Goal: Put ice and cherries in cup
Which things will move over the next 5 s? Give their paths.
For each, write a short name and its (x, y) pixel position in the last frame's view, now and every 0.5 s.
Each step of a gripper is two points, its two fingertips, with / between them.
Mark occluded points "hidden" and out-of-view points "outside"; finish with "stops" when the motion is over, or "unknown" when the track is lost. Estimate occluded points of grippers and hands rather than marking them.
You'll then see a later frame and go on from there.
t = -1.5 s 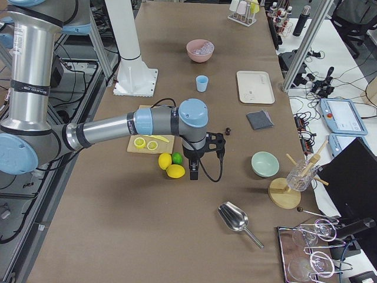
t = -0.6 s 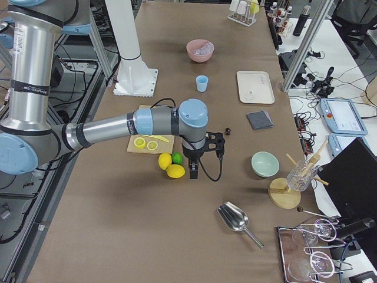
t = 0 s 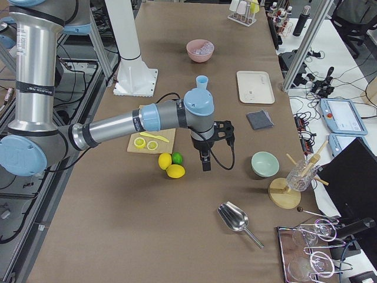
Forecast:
robot's left gripper: outside outside outside (212, 4)/(209, 7) (212, 21)/(213, 24) (211, 32)/(214, 37) (205, 41)/(207, 48) (203, 43)/(205, 50) (202, 45)/(203, 52) (199, 47)/(199, 54) (199, 47)/(198, 54)
robot's right gripper: (203, 150)/(206, 169) (203, 155)/(208, 174) (207, 150)/(210, 169) (207, 137)/(209, 156) stops

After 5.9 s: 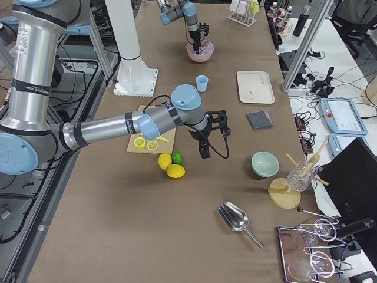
clear ice cube: hidden hidden hidden hidden (197, 52) (198, 53) (200, 54) (202, 56) (203, 60) (202, 67) (202, 74)
robot's left gripper: (200, 48)/(198, 55) (199, 50)/(197, 56) (198, 52)/(196, 56) (197, 53)/(197, 55) (197, 53)/(197, 55) (197, 51)/(196, 53) (197, 49)/(197, 51) (201, 54)/(201, 55) (204, 63)/(204, 64) (203, 73)/(203, 74) (201, 76)/(202, 77)

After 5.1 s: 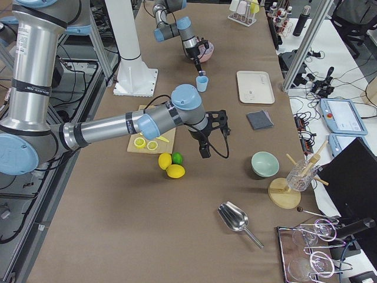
robot's left gripper: (201, 76)/(201, 77) (201, 76)/(201, 77) (199, 69)/(199, 71) (196, 51)/(195, 53) (198, 41)/(196, 45) (198, 42)/(195, 46) (196, 45)/(192, 49) (194, 46)/(191, 50) stops

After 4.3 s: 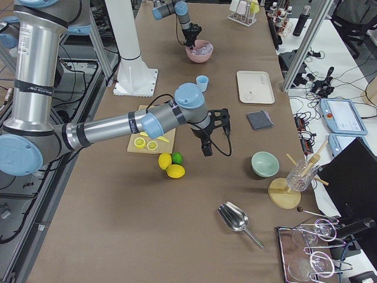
clear ice cube: (194, 50) (194, 47) (196, 53) (199, 60) (202, 68) (204, 74) hidden hidden hidden hidden hidden
robot's left gripper: (194, 48)/(192, 51) (195, 47)/(193, 49) (196, 52)/(195, 54) (200, 63)/(200, 64) (204, 71)/(205, 73) (204, 74)/(206, 75) (203, 69)/(205, 73) (197, 50)/(196, 57) (197, 43)/(195, 51) (197, 46)/(196, 53) (197, 48)/(195, 54)

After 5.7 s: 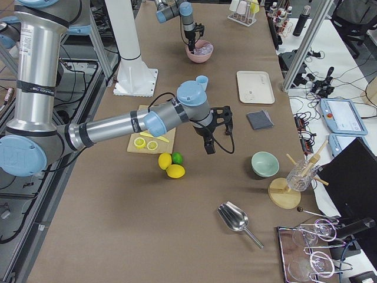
clear ice cube: (194, 52) (193, 52) (193, 52) (193, 52) (194, 53) (196, 54) (198, 54) (200, 61) (203, 69) (204, 73) hidden
robot's left gripper: (193, 51)/(192, 56) (192, 52)/(191, 56) (192, 53)/(191, 55) (193, 52)/(192, 56) (193, 53)/(192, 55) (195, 49)/(194, 51) (199, 56)/(199, 57) (201, 65)/(201, 66) (203, 72)/(203, 73) (202, 75)/(203, 76) (201, 74)/(202, 76)

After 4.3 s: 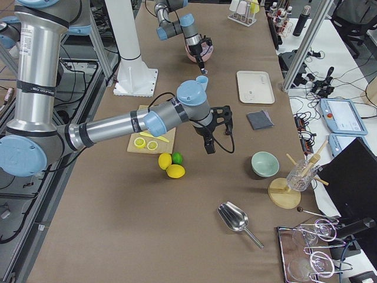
robot's left gripper: (203, 74)/(204, 75) (202, 75)/(202, 76) (201, 72)/(203, 75) (199, 62)/(200, 65) (204, 42)/(203, 48) (212, 20)/(209, 26) outside/(212, 3) outside outside stops
robot's right gripper: (211, 133)/(213, 151) (211, 133)/(213, 151) (211, 132)/(213, 151) (212, 129)/(215, 148) (217, 120)/(219, 138) (222, 107)/(223, 123) (220, 101)/(220, 115) (218, 104)/(218, 117) (215, 114)/(218, 126) (219, 114)/(223, 124) (224, 119)/(231, 126)

